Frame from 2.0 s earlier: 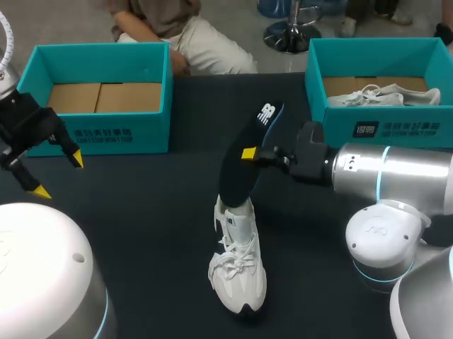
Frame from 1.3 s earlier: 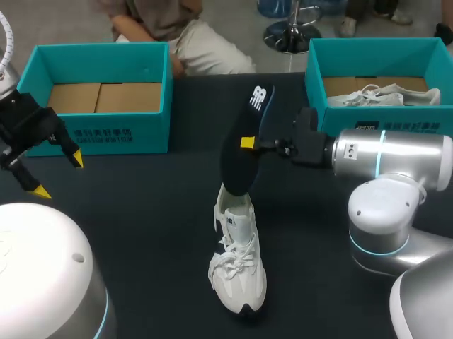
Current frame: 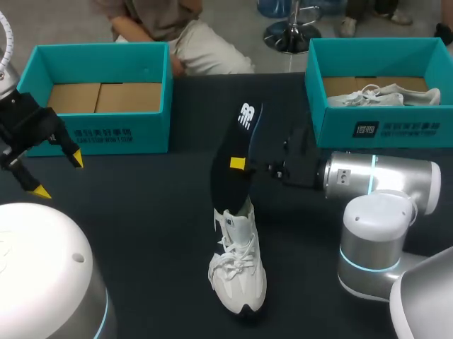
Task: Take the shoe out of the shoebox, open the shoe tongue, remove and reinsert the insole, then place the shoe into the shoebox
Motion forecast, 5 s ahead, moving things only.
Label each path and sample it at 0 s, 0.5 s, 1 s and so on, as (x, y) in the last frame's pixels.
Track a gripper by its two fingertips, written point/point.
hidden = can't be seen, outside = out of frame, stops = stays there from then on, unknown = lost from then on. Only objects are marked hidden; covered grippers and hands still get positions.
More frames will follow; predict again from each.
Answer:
black insole: (235, 160) (233, 162) (234, 161) (238, 164) (239, 167) (237, 173) (238, 183) (239, 192) stops
robot's right gripper: (230, 163)/(231, 163) (229, 166)/(229, 166) (230, 165)/(231, 165) (234, 168)/(234, 168) (235, 172)/(235, 172) (233, 177)/(233, 177) (233, 189)/(234, 189) (233, 202)/(233, 202) (233, 200)/(236, 200) (232, 190)/(237, 190) (238, 185)/(241, 185)

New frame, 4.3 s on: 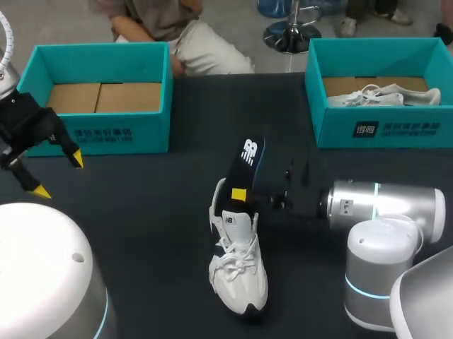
black insole: (239, 194) (239, 193) (238, 191) (237, 200) (236, 207) (236, 207) (236, 207) (236, 216) (236, 222) stops
robot's right gripper: (232, 195)/(236, 195) (236, 186)/(241, 186) (238, 186)/(239, 186) (237, 197)/(238, 197) (236, 207)/(236, 206) (234, 196)/(236, 196) (240, 190)/(240, 190) (238, 202)/(238, 202) (238, 211)/(239, 211) (238, 204)/(240, 203) (241, 193)/(242, 193)

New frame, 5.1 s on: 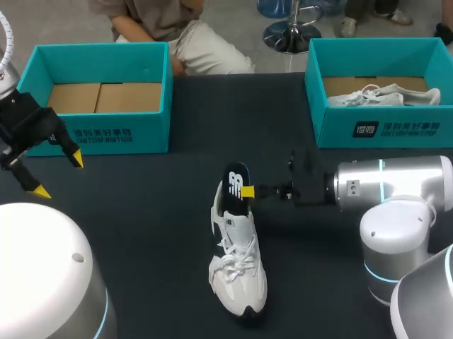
black insole: (236, 221) (235, 227) (235, 229) (235, 232) (235, 232) (235, 232) (235, 236) (236, 243) stops
robot's right gripper: (241, 193)/(241, 193) (240, 201)/(240, 201) (237, 213)/(238, 213) (238, 211)/(238, 211) (237, 203)/(240, 203) (239, 197)/(242, 197) (240, 197)/(241, 197) (239, 211)/(240, 211) (239, 214)/(239, 214) (236, 205)/(241, 205) (237, 199)/(241, 199)

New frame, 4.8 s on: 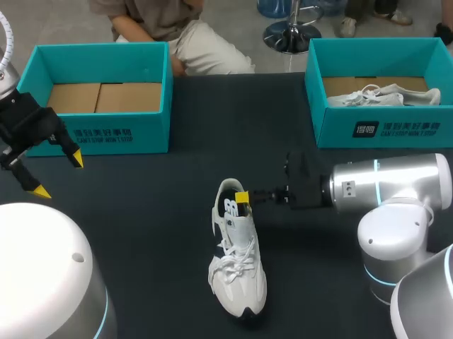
robot's right gripper: (236, 199)/(241, 199) (237, 200)/(241, 200) (239, 204)/(239, 204) (239, 211)/(239, 211) (234, 205)/(241, 205) (235, 197)/(243, 196) (237, 191)/(254, 194) (234, 190)/(258, 197) (233, 189)/(259, 196) (223, 188)/(252, 194) (215, 184)/(250, 188)

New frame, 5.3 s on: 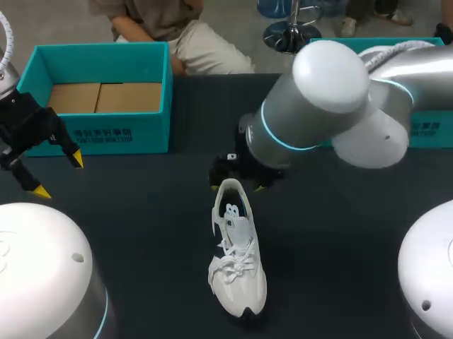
robot's right gripper: (214, 186)/(252, 187) (227, 189)/(236, 188) (231, 189)/(231, 189) (234, 203)/(234, 203) (237, 213)/(237, 213) (237, 221)/(237, 221) (233, 218)/(233, 218) (233, 212)/(233, 212) (237, 222)/(237, 222) (238, 224)/(238, 224) (233, 226)/(233, 226)

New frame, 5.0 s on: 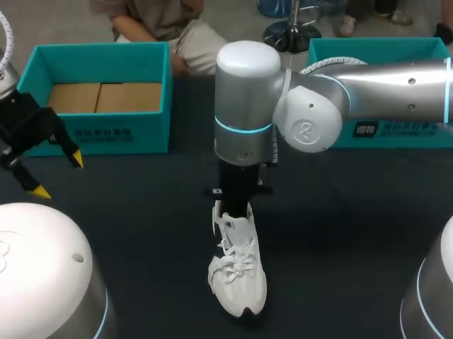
robot's right gripper: (233, 226)/(233, 226) (232, 226)/(232, 226) (225, 228)/(241, 228) (215, 227)/(250, 227) (213, 225)/(251, 224) (214, 216)/(253, 214) (216, 209)/(257, 208) (221, 220)/(249, 219) (231, 227)/(231, 227) (236, 231)/(236, 231) (227, 227)/(227, 227)

